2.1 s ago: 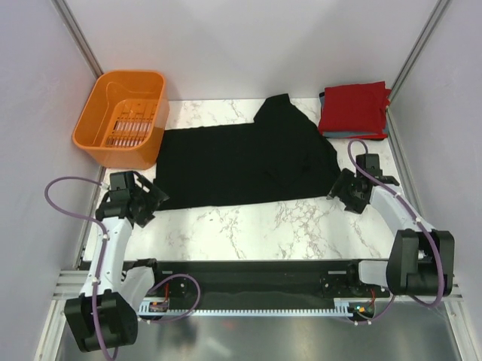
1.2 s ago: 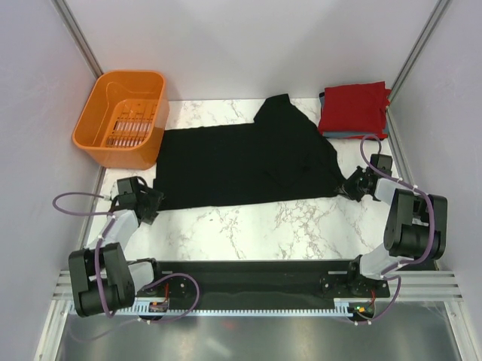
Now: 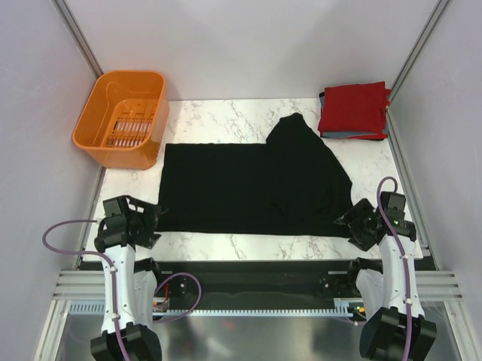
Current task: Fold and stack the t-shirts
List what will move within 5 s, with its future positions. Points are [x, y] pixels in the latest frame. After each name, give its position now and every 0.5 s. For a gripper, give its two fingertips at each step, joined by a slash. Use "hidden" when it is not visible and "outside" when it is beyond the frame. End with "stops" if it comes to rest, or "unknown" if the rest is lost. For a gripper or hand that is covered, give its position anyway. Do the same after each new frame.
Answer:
black t-shirt: [259, 185] [259, 185] [259, 185] [259, 185] [259, 185] [259, 185] [258, 190] [257, 196] [257, 196] [258, 196] [257, 191]
robot's left gripper: [159, 234]/[165, 210] [139, 202]/[154, 181] [138, 204]/[157, 187] [141, 202]/[160, 187] [142, 202]/[161, 187] [141, 202]/[160, 187] [159, 175]/[180, 163] [179, 152]/[196, 144] [184, 147]/[198, 141] [191, 144]/[192, 144] [187, 141]/[187, 141]
robot's right gripper: [335, 221]/[349, 239] [322, 159]/[341, 172] [286, 107]/[303, 112] [290, 111]/[306, 113] [294, 117]/[301, 117] [297, 119]/[297, 119] [330, 143]/[330, 143] [331, 165]/[331, 165] [324, 169]/[324, 169] [323, 171]/[323, 171] [319, 134]/[319, 134]

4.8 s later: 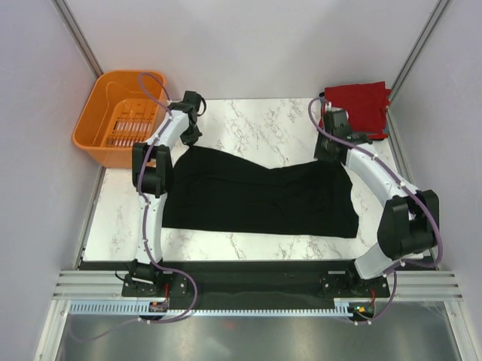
black t-shirt: [258, 196] [255, 182] [255, 188] [255, 200] [255, 200] [248, 196] [229, 183] [245, 183] stops
robot's left gripper: [190, 145]/[190, 145] [170, 127]/[170, 127] [169, 149]/[169, 149] [153, 183]/[165, 176] [155, 184]/[177, 173] [182, 204]/[203, 199] [205, 229]/[225, 224] [256, 224]/[275, 216] [228, 211]/[252, 204] [195, 233]/[218, 225] [197, 249]/[218, 241]
robot's right gripper: [320, 156]/[320, 156] [319, 123]/[319, 123] [318, 142]/[318, 142] [317, 189]/[336, 195] [309, 196]/[327, 204] [286, 186]/[303, 195] [256, 136]/[269, 144] [248, 115]/[260, 124] [253, 105]/[270, 112] [272, 207]/[292, 211] [274, 246]/[289, 251]

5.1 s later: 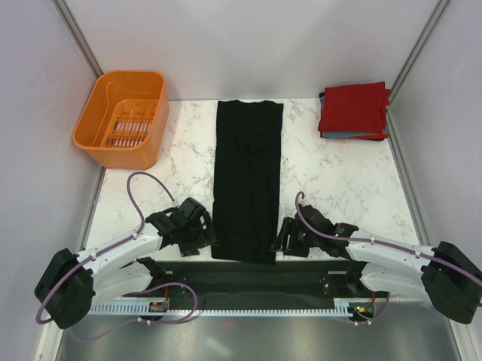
black t-shirt: [246, 181] [246, 181] [248, 184] [248, 167] [247, 156] stops
robot's left gripper: [199, 251]/[219, 243] [213, 246]/[220, 242] [221, 245]/[221, 245] [225, 216]/[225, 216] [222, 168]/[222, 168] [221, 160]/[221, 160] [214, 139]/[222, 132] [207, 186]/[216, 180] [205, 203]/[213, 198] [206, 203]/[214, 199] [213, 201]/[213, 201]
robot's right gripper: [271, 249]/[284, 253] [274, 254]/[277, 255] [280, 256]/[280, 256] [278, 212]/[278, 212] [282, 163]/[282, 163] [275, 159]/[275, 159] [277, 129]/[291, 135] [273, 199]/[285, 205] [272, 201]/[277, 203] stops

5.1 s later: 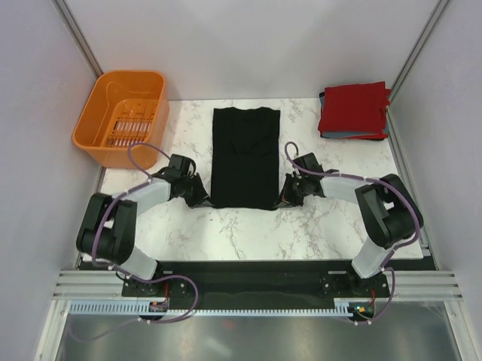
black t-shirt: [246, 159] [246, 184] [246, 190] [247, 183] [247, 178] [248, 175] [248, 175] [247, 175] [246, 175] [258, 165] [297, 134]
robot's left gripper: [213, 204]/[213, 204] [215, 219]/[215, 219] [206, 215]/[206, 215] [209, 176]/[209, 176] [212, 154]/[212, 154] [212, 136]/[224, 127] [195, 161]/[209, 154] [174, 198]/[189, 193] [169, 199]/[184, 195] [160, 196]/[175, 191] [157, 195]/[172, 190]
robot's right gripper: [275, 206]/[275, 206] [279, 219]/[279, 219] [282, 208]/[282, 208] [288, 174]/[288, 174] [283, 157]/[283, 157] [276, 140]/[296, 146] [272, 157]/[289, 162] [278, 155]/[286, 159] [271, 160]/[271, 160] [280, 140]/[280, 140] [308, 105]/[308, 105]

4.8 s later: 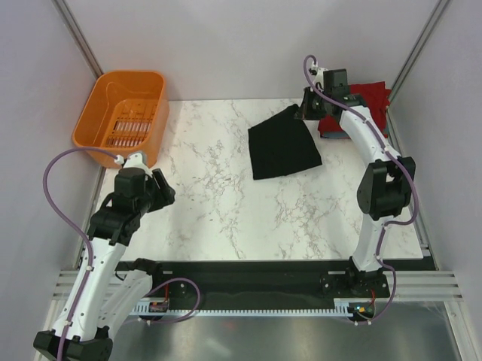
black t-shirt: [283, 145] [324, 113] [345, 88] [354, 95] [362, 101] [364, 107] stops
robot's left gripper: [157, 195]/[173, 190] [157, 195]/[173, 190] [158, 196]/[173, 191] [158, 196]/[174, 191] [159, 196]/[174, 192] [159, 196]/[174, 192] [158, 195]/[173, 191] [156, 195]/[171, 190] [148, 173]/[167, 169] [153, 180]/[174, 176] [165, 175]/[184, 176]
robot's right gripper: [298, 116]/[298, 116] [326, 86]/[326, 86] [359, 58]/[359, 58] [370, 67]/[370, 67] [393, 74]/[393, 74] [389, 86]/[403, 94] [417, 57]/[438, 72] [369, 123]/[387, 138] [343, 148]/[358, 162] [345, 158]/[359, 173] [340, 169]/[361, 180]

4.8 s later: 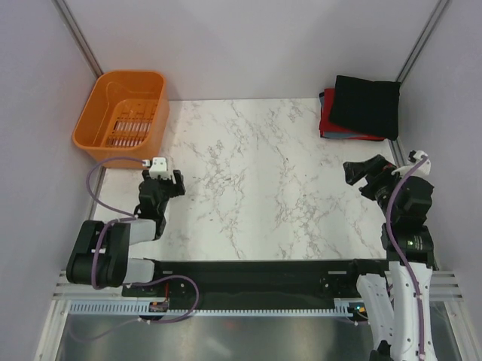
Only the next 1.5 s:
robot's right gripper: [346, 163]/[367, 174] [341, 176]/[363, 184] [338, 177]/[361, 183] [328, 171]/[352, 172]

